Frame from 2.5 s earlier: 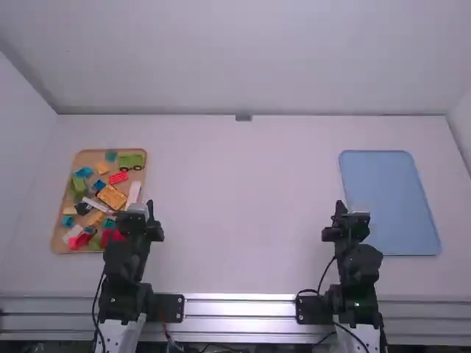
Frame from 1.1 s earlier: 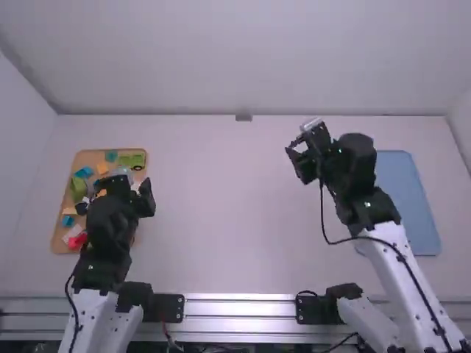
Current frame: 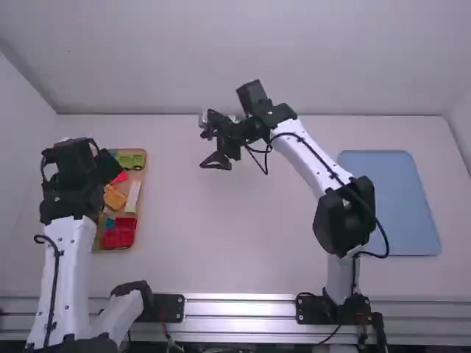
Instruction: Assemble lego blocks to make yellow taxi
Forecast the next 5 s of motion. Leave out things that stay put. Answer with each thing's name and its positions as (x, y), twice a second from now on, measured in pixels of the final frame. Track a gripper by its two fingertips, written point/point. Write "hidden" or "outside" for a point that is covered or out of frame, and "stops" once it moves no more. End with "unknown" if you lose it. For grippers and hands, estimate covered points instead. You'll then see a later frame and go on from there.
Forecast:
yellow wheeled lego car base: (112, 197) (112, 197) (112, 197) (112, 197) (112, 197) (112, 197) (112, 197) hidden hidden (221, 192) (238, 212)
robot's left gripper: (75, 181)/(106, 159) (31, 211)/(55, 178) (54, 203)/(74, 172) (103, 190)/(121, 174) (102, 202)/(117, 187) (107, 209)/(122, 194) (108, 210)/(122, 196) (108, 212)/(122, 201) (146, 173)/(162, 174) (218, 193)/(226, 206) (231, 203)/(232, 219)
robot's right gripper: (202, 164)/(202, 136) (205, 161)/(204, 131) (194, 165)/(190, 133) (184, 163)/(185, 131) (187, 160)/(188, 129) (187, 160)/(188, 129) (187, 160)/(189, 129) (187, 161)/(190, 130) (210, 163)/(209, 134) (244, 169)/(237, 136) (263, 165)/(259, 129)

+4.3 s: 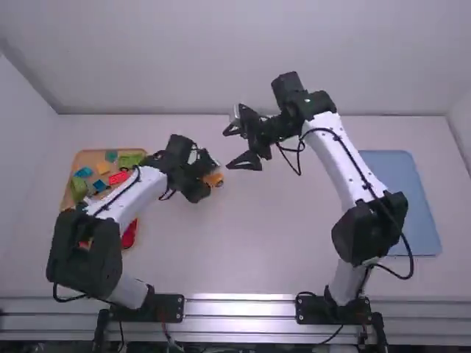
yellow wheeled lego car base: (209, 179) (239, 211) stops
robot's left gripper: (194, 181)/(205, 192) (229, 202)/(232, 218) (229, 201)/(231, 226) (212, 179)/(223, 205) (139, 166)/(170, 173) (84, 197)/(112, 174) (47, 238)/(59, 203) (48, 221)/(59, 191) (56, 215)/(64, 200) (64, 216)/(69, 205) (70, 217)/(74, 207)
robot's right gripper: (227, 165)/(223, 134) (262, 166)/(257, 131) (259, 158)/(255, 122) (235, 154)/(236, 120) (218, 148)/(220, 114) (198, 161)/(200, 128) (205, 147)/(210, 116) (181, 159)/(183, 124) (182, 160)/(184, 125) (185, 163)/(186, 129) (185, 164)/(186, 129)

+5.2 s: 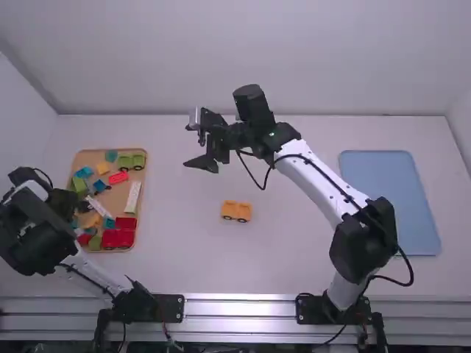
small yellow lego brick: hidden hidden hidden hidden hidden (96, 160) (164, 160) (204, 152) (220, 141) stops
robot's left gripper: (72, 217)/(75, 208) (69, 218)/(73, 206) (77, 218)/(79, 210) (75, 218)/(77, 210) (79, 212)/(81, 207) (70, 175)/(75, 170) (171, 167)/(177, 169) (205, 153)/(210, 156) (219, 145)/(224, 148) (222, 145)/(226, 148) (213, 140)/(237, 155)
robot's right gripper: (186, 163)/(187, 129) (186, 163)/(188, 129) (186, 162)/(188, 128) (189, 160)/(191, 127) (189, 161)/(192, 128) (209, 133)/(220, 106) (206, 154)/(212, 129) (210, 156)/(217, 136) (210, 148)/(220, 134) (215, 142)/(221, 134) (218, 137)/(221, 133)

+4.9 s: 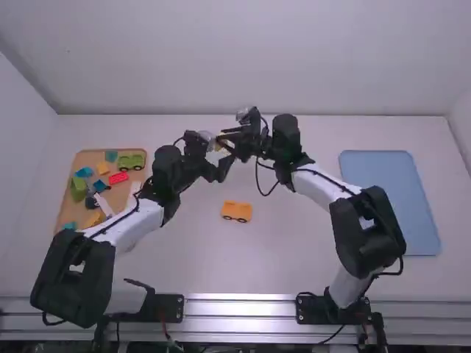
small yellow lego brick: (221, 142) hidden hidden hidden hidden (277, 212) (276, 212) (275, 212) (275, 212) (275, 213) (266, 211)
robot's left gripper: (215, 140)/(234, 153) (198, 156)/(224, 164) (184, 160)/(212, 163) (183, 160)/(211, 163) (182, 163)/(211, 166) (226, 183)/(234, 211) (241, 196)/(238, 224) (233, 191)/(231, 219) (233, 192)/(230, 221) (233, 195)/(231, 223) (236, 196)/(235, 222)
robot's right gripper: (217, 138)/(220, 135) (249, 145)/(256, 142) (266, 197)/(270, 191) (270, 213)/(271, 206) (270, 226)/(275, 200) (277, 198)/(287, 172) (272, 221)/(281, 193) (274, 223)/(282, 199) (270, 218)/(272, 205) (272, 217)/(273, 210) (264, 212)/(265, 204)

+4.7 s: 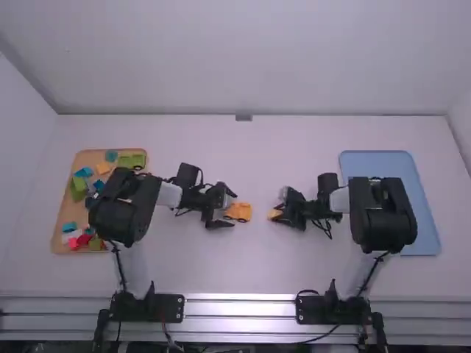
small yellow lego brick: (275, 214) (260, 209) (247, 206) (244, 205) (242, 205) (243, 207) stops
robot's right gripper: (272, 217)/(274, 210) (256, 212)/(256, 204) (245, 210)/(246, 202) (245, 209)/(245, 201) (242, 209)/(242, 201) (245, 210)/(245, 203) (244, 212)/(245, 204) (243, 215)/(244, 198) (253, 204)/(253, 204) (248, 208)/(248, 208) (244, 204)/(244, 204)

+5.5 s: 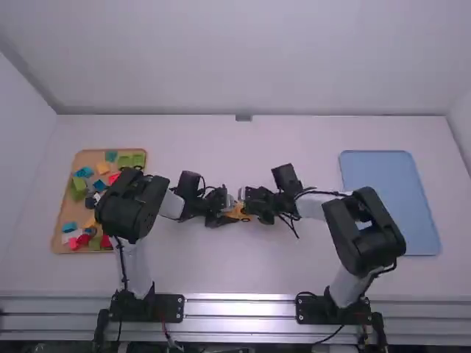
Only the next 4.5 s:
robot's left gripper: (236, 205)/(237, 220) (236, 205)/(237, 220) (235, 204)/(237, 219) (234, 202)/(235, 218) (235, 200)/(237, 221) (226, 194)/(233, 219) (178, 171)/(204, 190) (93, 191)/(130, 179) (66, 213)/(93, 187) (53, 190)/(81, 164)
robot's right gripper: (242, 211)/(242, 211) (244, 203)/(244, 203) (246, 204)/(246, 204) (244, 203)/(244, 203) (245, 189)/(248, 164) (234, 180)/(237, 151) (220, 176)/(223, 146) (200, 176)/(203, 145) (188, 185)/(189, 152) (185, 179)/(187, 145)

